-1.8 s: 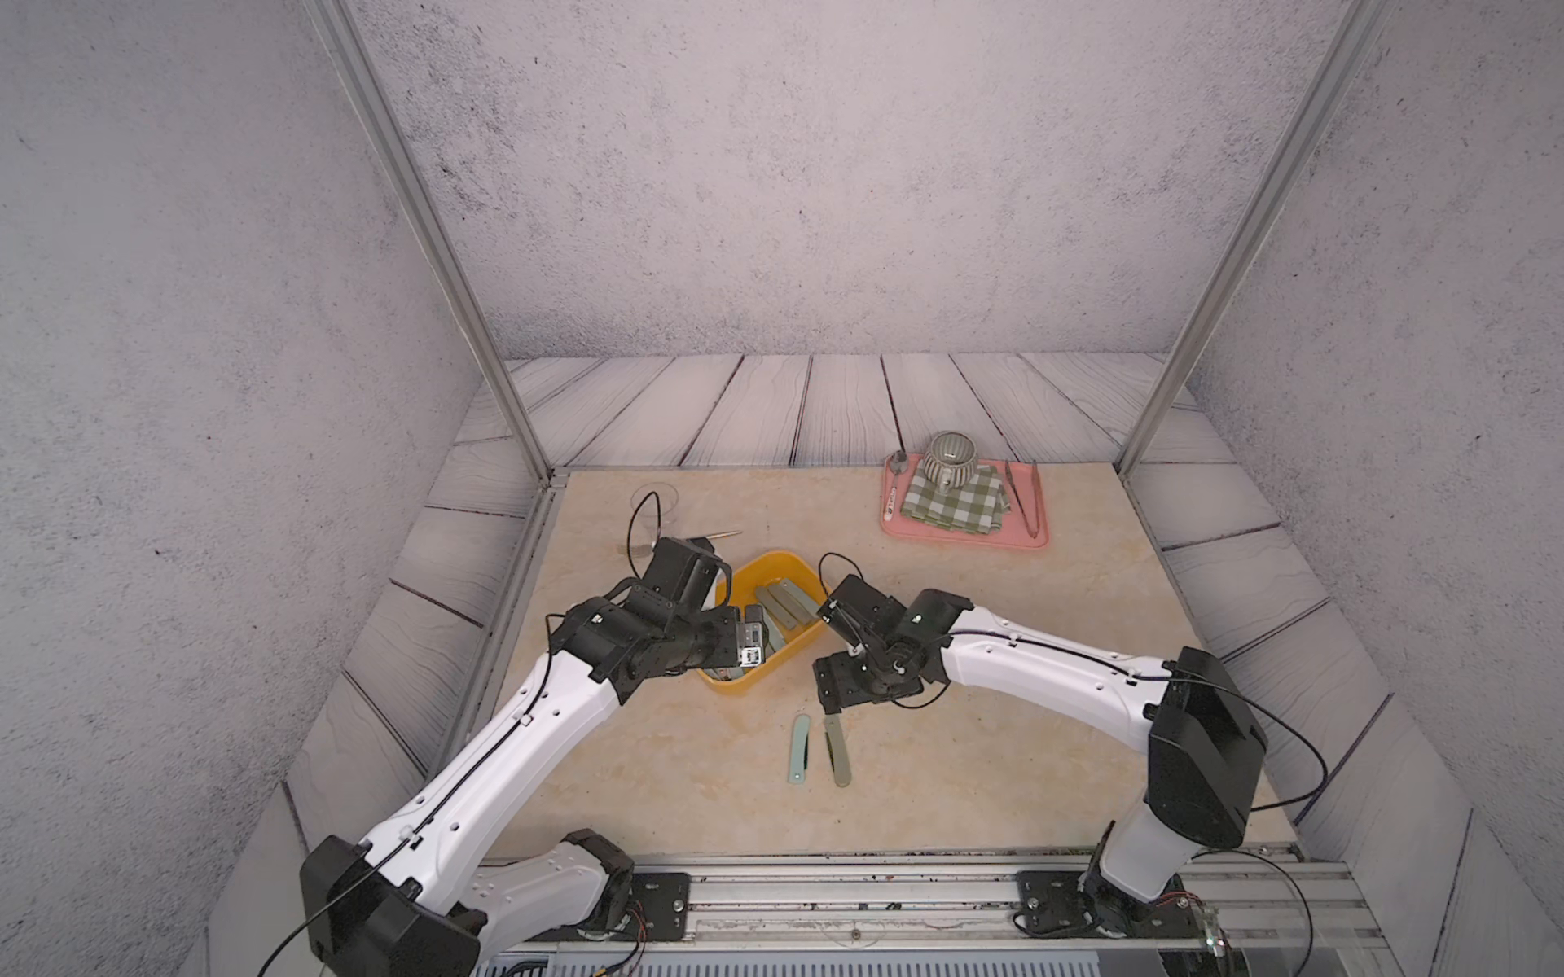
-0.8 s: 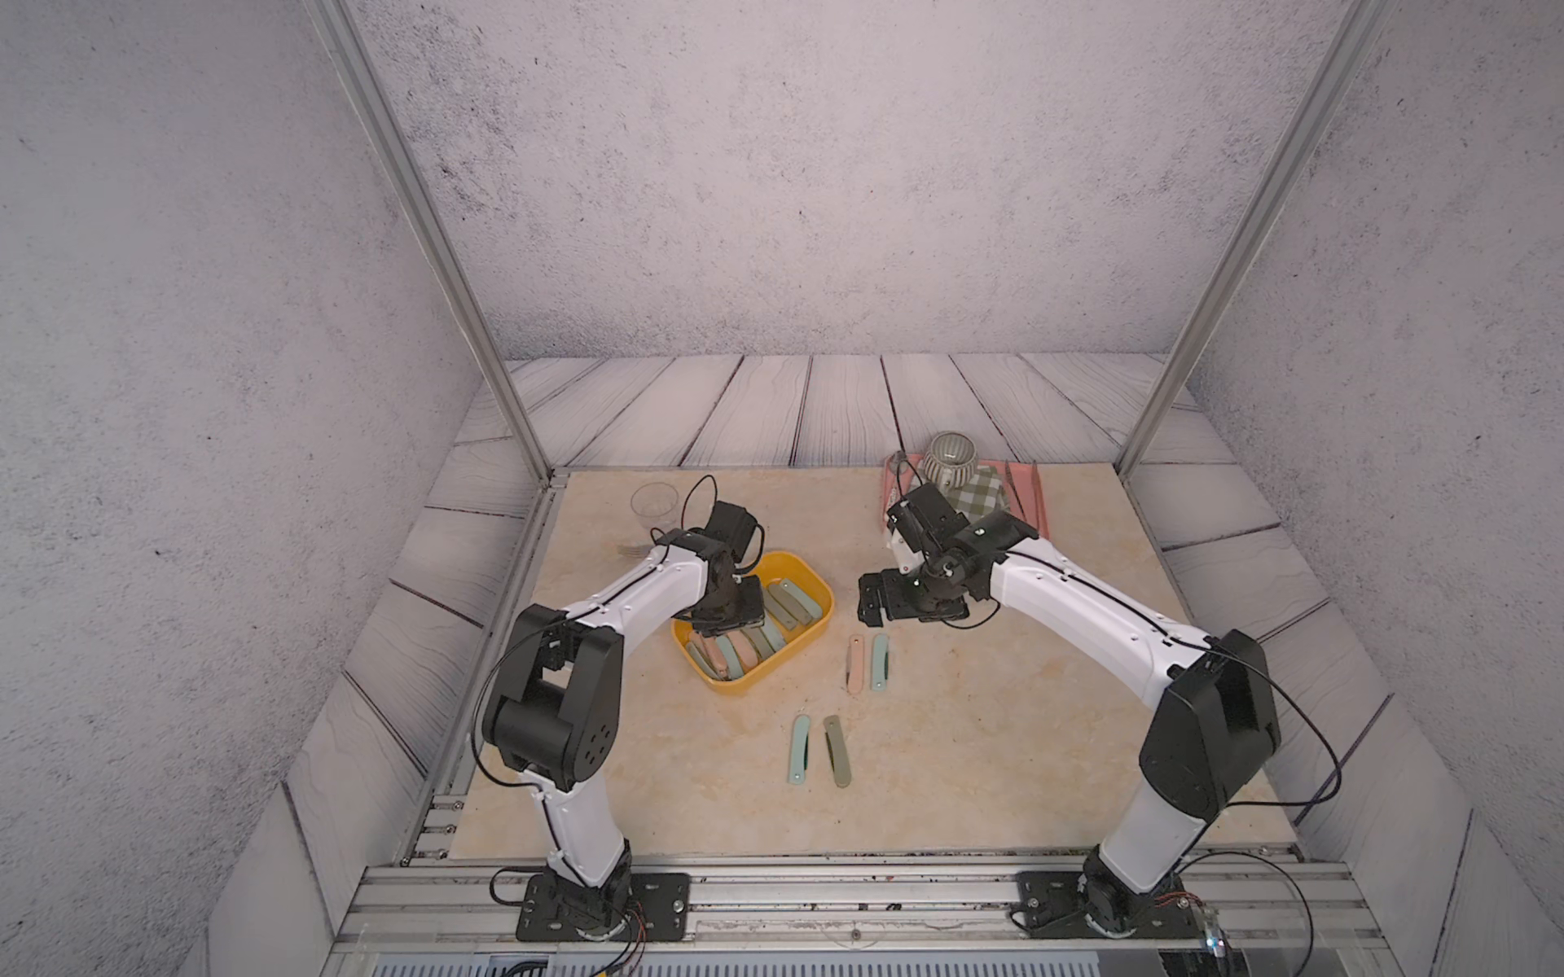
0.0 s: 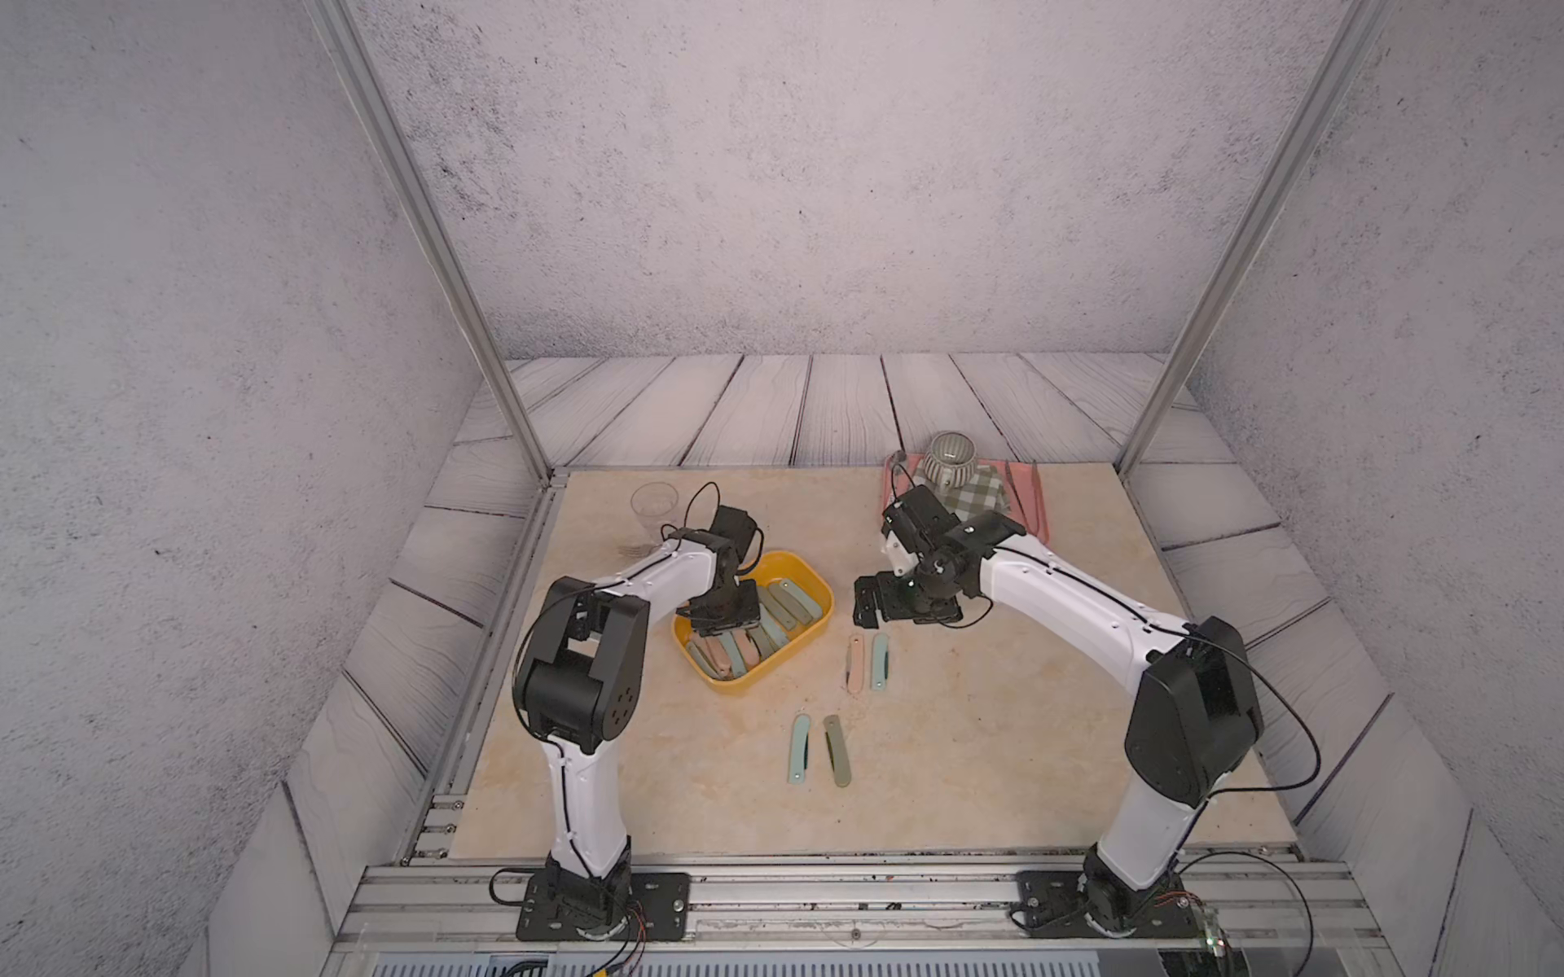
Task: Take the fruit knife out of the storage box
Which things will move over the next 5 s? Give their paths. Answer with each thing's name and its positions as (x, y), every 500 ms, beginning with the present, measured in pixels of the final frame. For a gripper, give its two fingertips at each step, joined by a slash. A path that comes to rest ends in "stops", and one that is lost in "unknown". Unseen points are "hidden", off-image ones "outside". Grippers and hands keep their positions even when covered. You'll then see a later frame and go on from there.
pink folding fruit knife: (745, 647) (745, 647) (745, 647) (745, 647) (745, 647) (745, 647) (743, 645) (740, 644) (739, 634) (741, 611) (745, 662)
robot's left gripper: (723, 631)/(750, 626) (726, 624)/(747, 622) (723, 634)/(747, 631) (730, 634)/(755, 632) (732, 620)/(758, 618) (733, 624)/(754, 623) (725, 634)/(745, 632) (735, 631)/(745, 630) (740, 622)/(746, 621) (747, 586)/(754, 585) (761, 639)/(769, 639)

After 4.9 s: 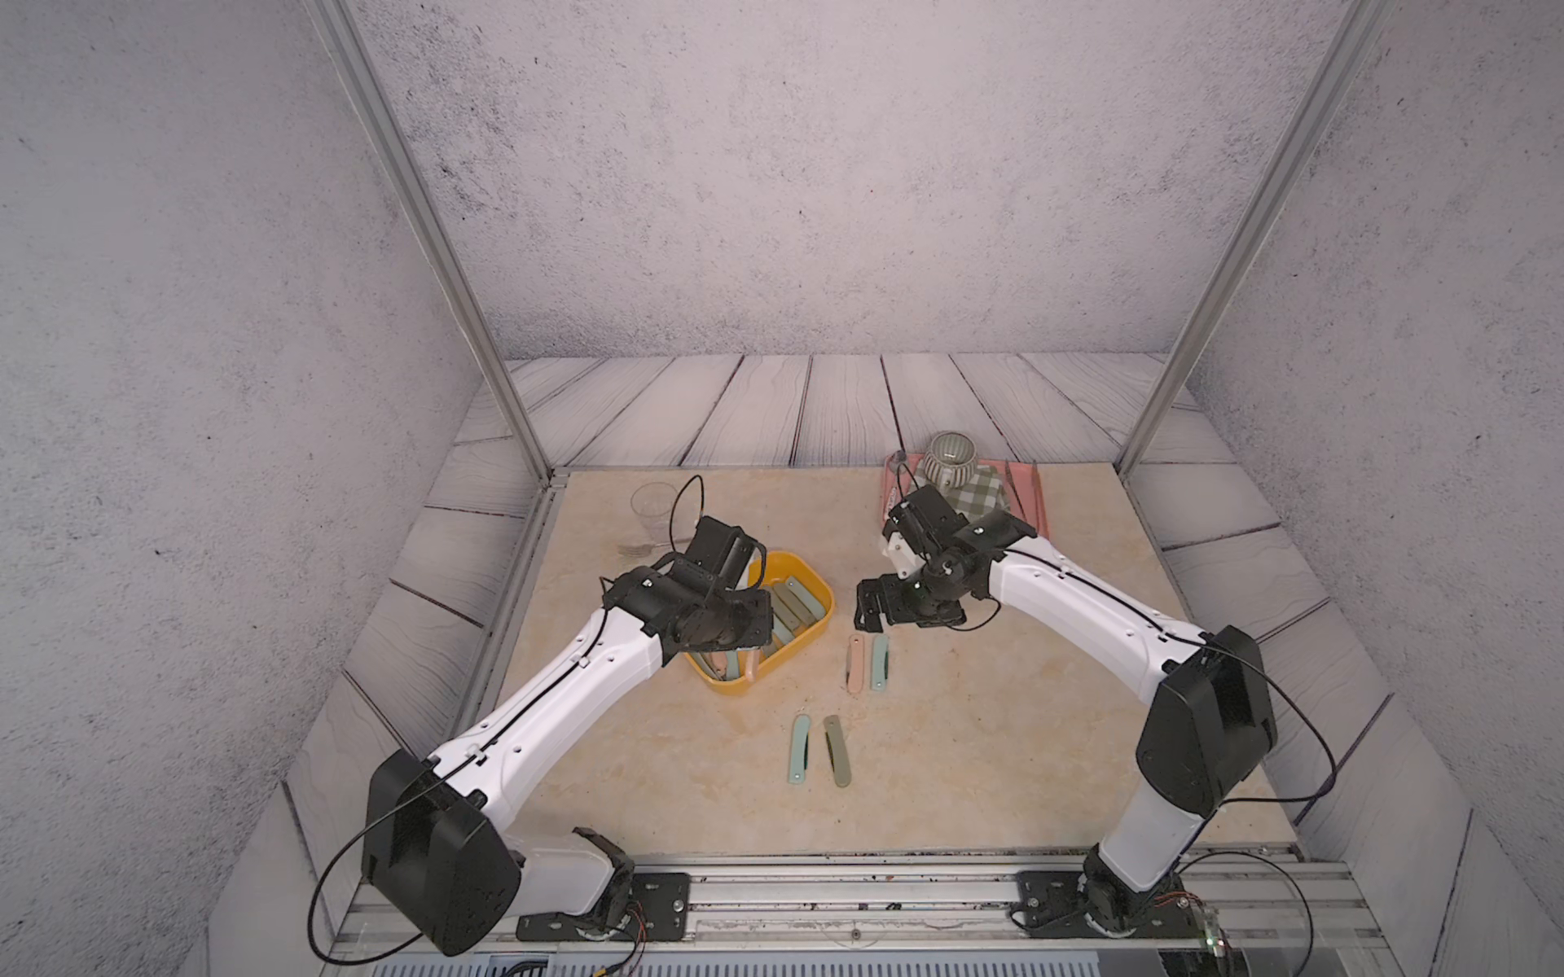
pink folding fruit knife: (743, 652) (752, 699) (760, 743) (763, 755) stops
robot's left gripper: (758, 628)/(765, 627) (763, 678)/(770, 677) (765, 716)/(772, 716) (769, 733)/(776, 733) (778, 737)/(785, 737) (779, 740)/(786, 739) (775, 739)/(787, 738) (762, 734)/(783, 733) (745, 698)/(779, 697) (693, 674)/(746, 672) (666, 672)/(725, 668)
robot's right gripper: (857, 624)/(916, 620) (862, 634)/(920, 633) (866, 647)/(924, 648) (865, 643)/(922, 646) (865, 649)/(922, 652) (864, 649)/(921, 652) (863, 649)/(919, 652) (859, 645)/(915, 648) (840, 639)/(895, 639) (794, 627)/(826, 619) (747, 625)/(773, 614)

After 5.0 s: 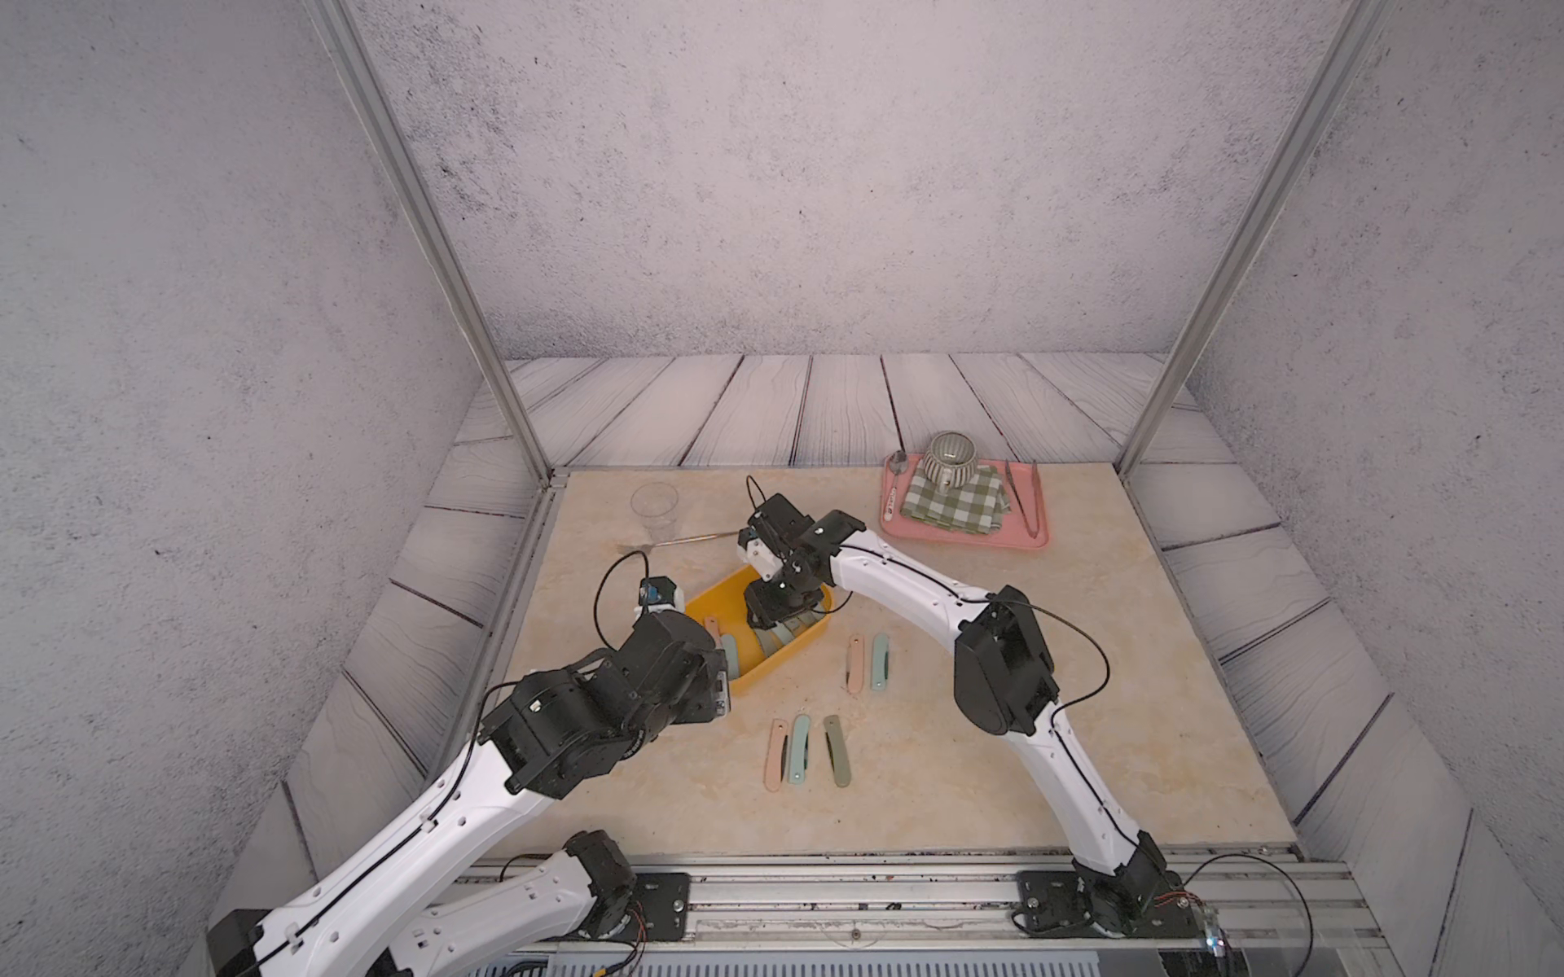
olive folding fruit knife: (760, 630) (760, 630) (760, 630) (760, 630) (764, 630) (767, 630) (773, 622) (781, 613) (835, 612) (888, 640) (907, 655)
robot's left gripper: (666, 672)/(725, 668) (650, 678)/(721, 676) (640, 679)/(716, 677) (640, 680)/(717, 676) (644, 679)/(720, 675) (643, 678)/(719, 672) (633, 677)/(709, 670) (630, 676)/(707, 670) (638, 667)/(715, 665) (660, 660)/(735, 660) (676, 658)/(750, 658)
robot's right gripper: (747, 625)/(773, 614) (743, 637)/(768, 624) (742, 641)/(761, 629) (749, 638)/(761, 630) (749, 637)/(760, 630) (750, 639)/(761, 631) (748, 629)/(760, 623) (745, 612)/(757, 606) (804, 572)/(817, 569) (885, 636)/(899, 635) (900, 652)/(914, 652)

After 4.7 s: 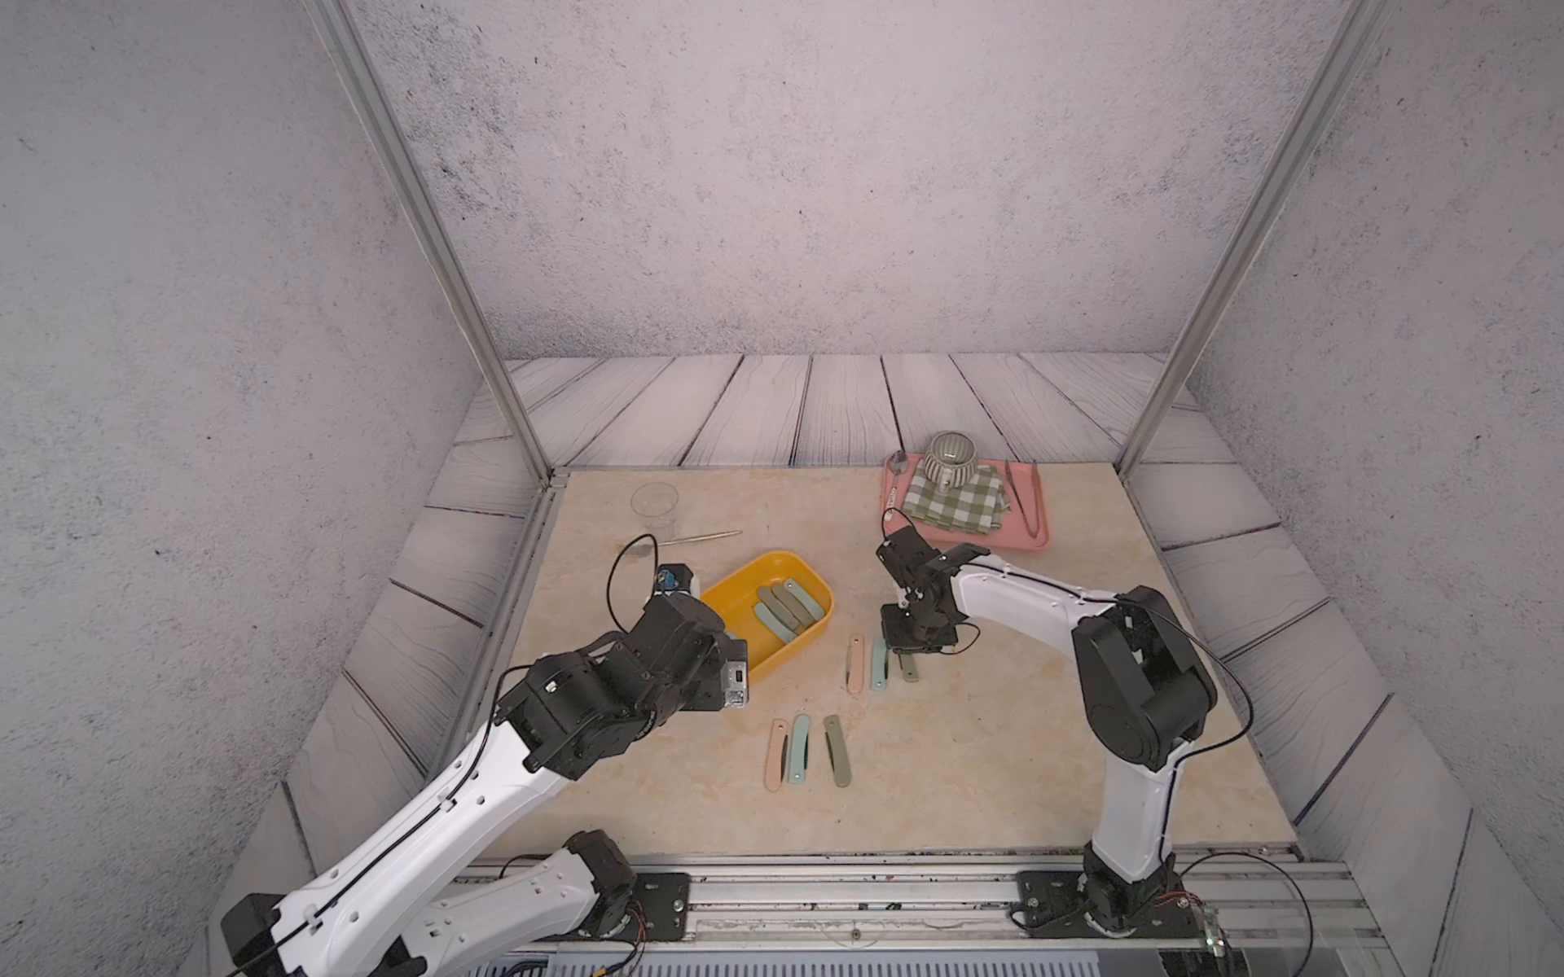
robot's left gripper: (668, 659)/(743, 659) (679, 657)/(753, 657) (680, 657)/(754, 658) (679, 654)/(753, 652) (686, 650)/(756, 643) (712, 641)/(773, 633) (733, 642)/(774, 637) (725, 651)/(765, 644) (730, 649)/(760, 643) (740, 640)/(753, 638) (737, 635)/(751, 633)
robot's right gripper: (897, 647)/(910, 647) (901, 649)/(915, 649) (897, 652)/(918, 652) (891, 647)/(921, 647) (877, 614)/(937, 613) (886, 602)/(947, 598) stops

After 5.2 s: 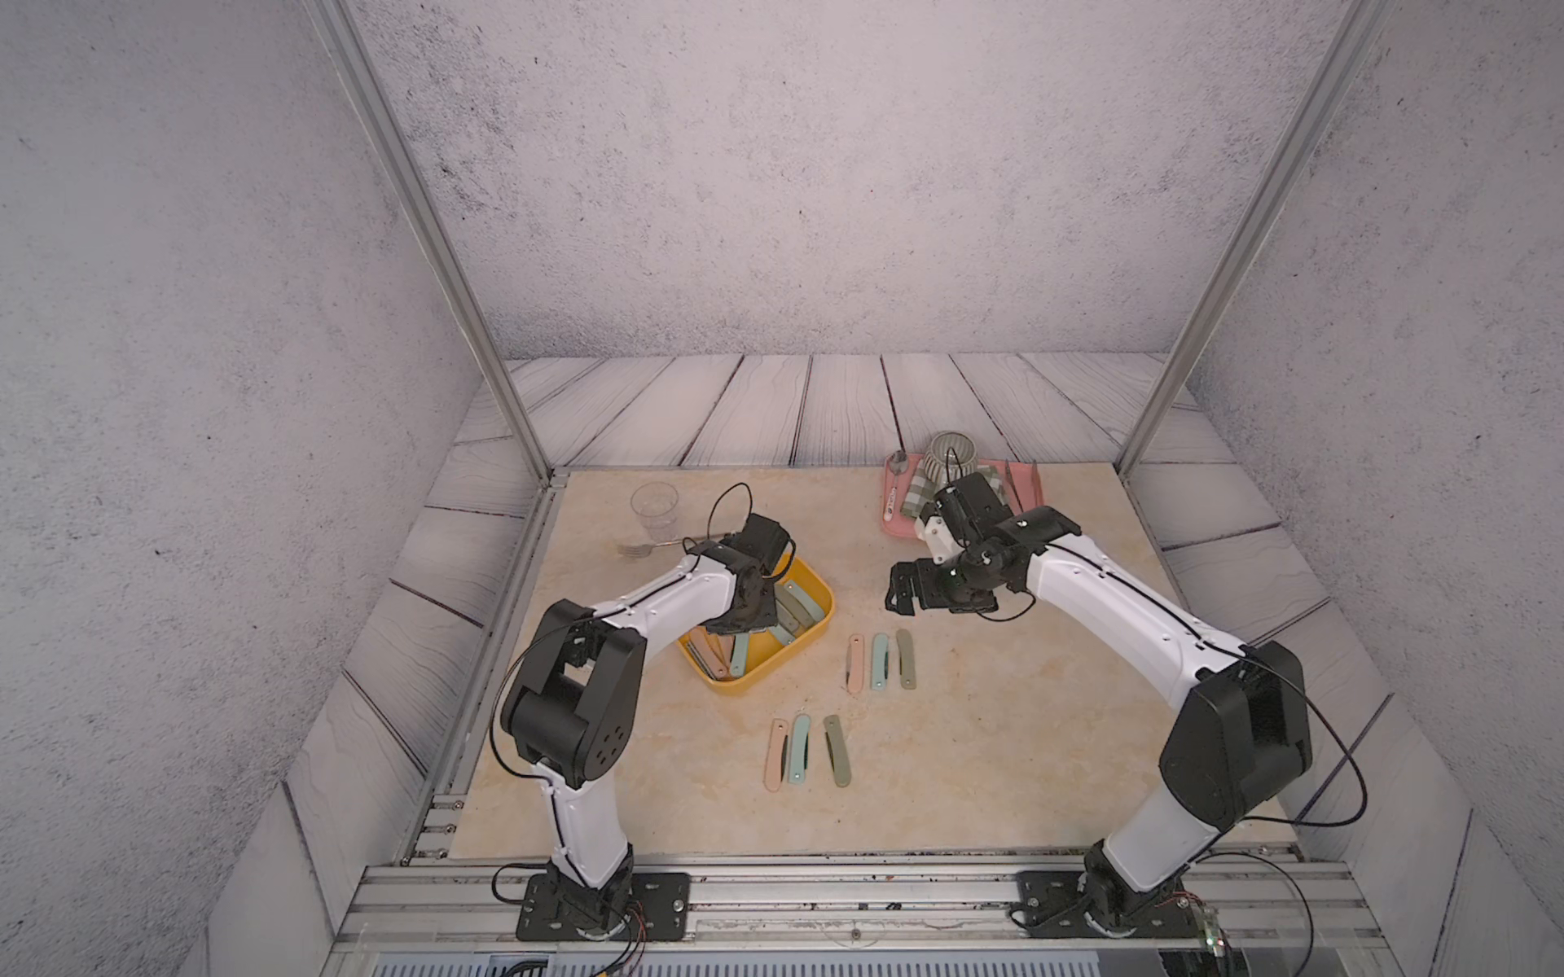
mint folding fruit knife: (740, 647) (745, 635) (790, 651) (819, 701) (857, 729) (866, 744) stops
robot's left gripper: (737, 623)/(750, 621) (743, 605)/(757, 603) (793, 613)/(808, 612) (818, 667)/(833, 665) (856, 697)/(871, 695) (871, 719)/(885, 714) (858, 729)/(871, 725) (859, 728)/(873, 724) (857, 725)/(882, 719) (838, 690)/(872, 684) (767, 656)/(823, 648)
robot's right gripper: (888, 604)/(946, 603) (889, 605)/(947, 604) (908, 603)/(969, 604) (929, 632)/(993, 642) (937, 647)/(1000, 662) (939, 644)/(1003, 657) (941, 655)/(1004, 668) (942, 656)/(1004, 667) (941, 656)/(1003, 667) (938, 632)/(1000, 640) (881, 623)/(937, 623)

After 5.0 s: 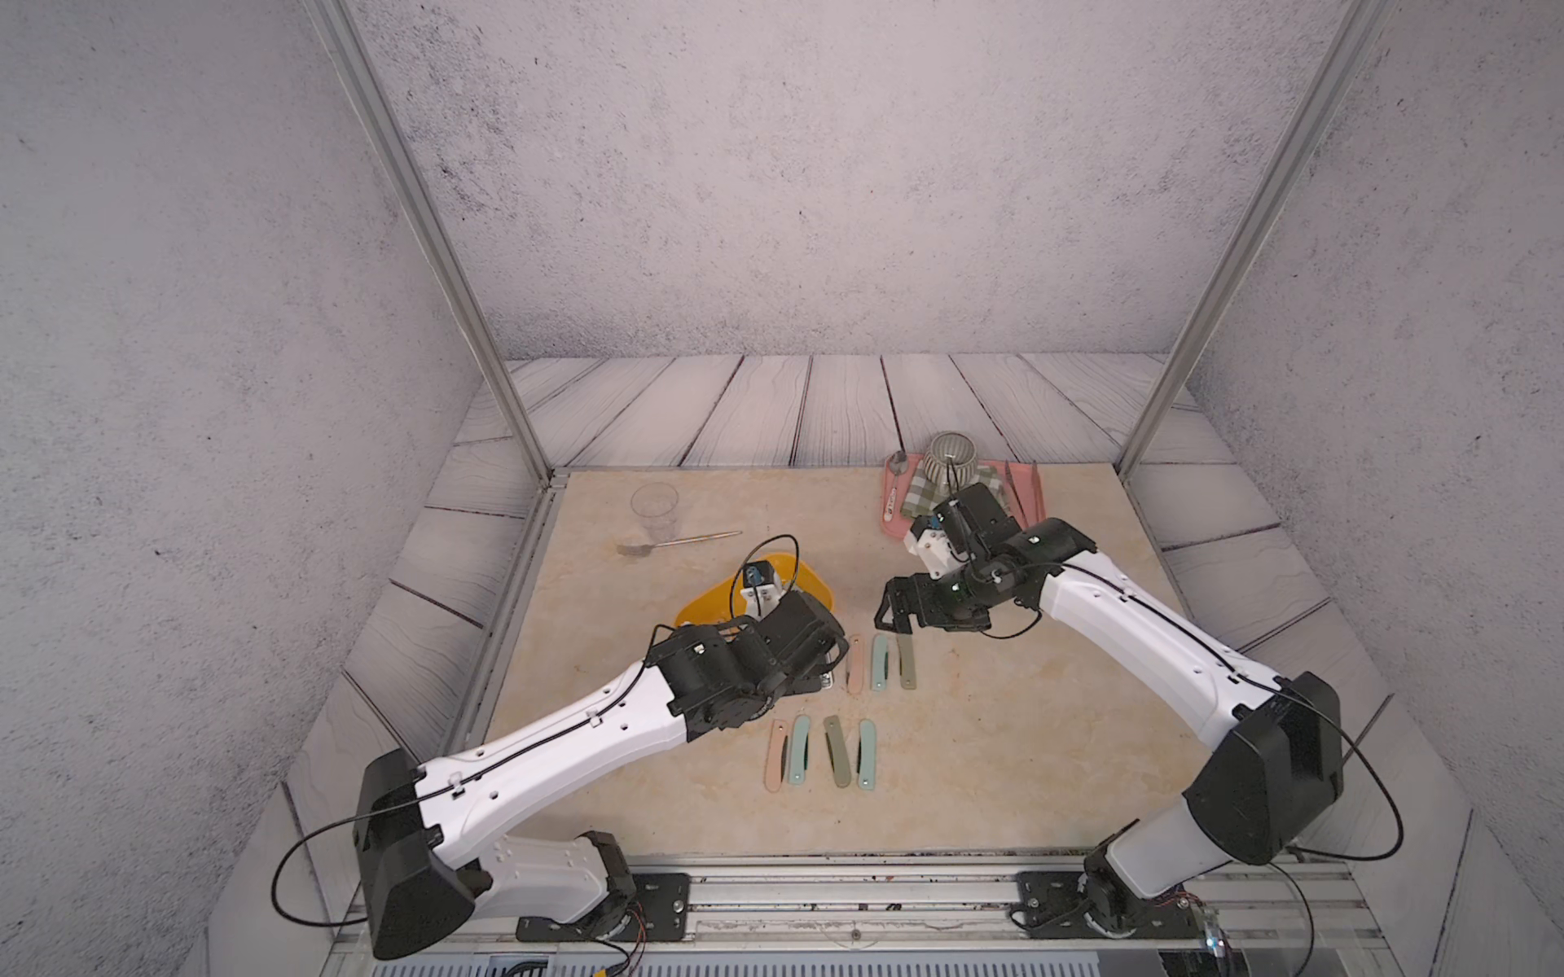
pink folding fruit knife: hidden hidden (726, 645) (726, 645) (727, 645) (730, 645) (735, 642) (739, 640) (742, 640) (747, 624) (750, 596)
robot's left gripper: (762, 657)/(819, 648) (698, 657)/(759, 648) (662, 661)/(725, 652) (645, 666)/(708, 657) stops
robot's right gripper: (876, 624)/(931, 623) (795, 622)/(826, 614) (730, 627)/(757, 616) (712, 637)/(739, 621) (701, 632)/(726, 616) (710, 634)/(729, 621) (715, 630)/(726, 623) (715, 631)/(726, 624) (717, 634)/(728, 626) (708, 616)/(719, 609) (721, 571)/(734, 565)

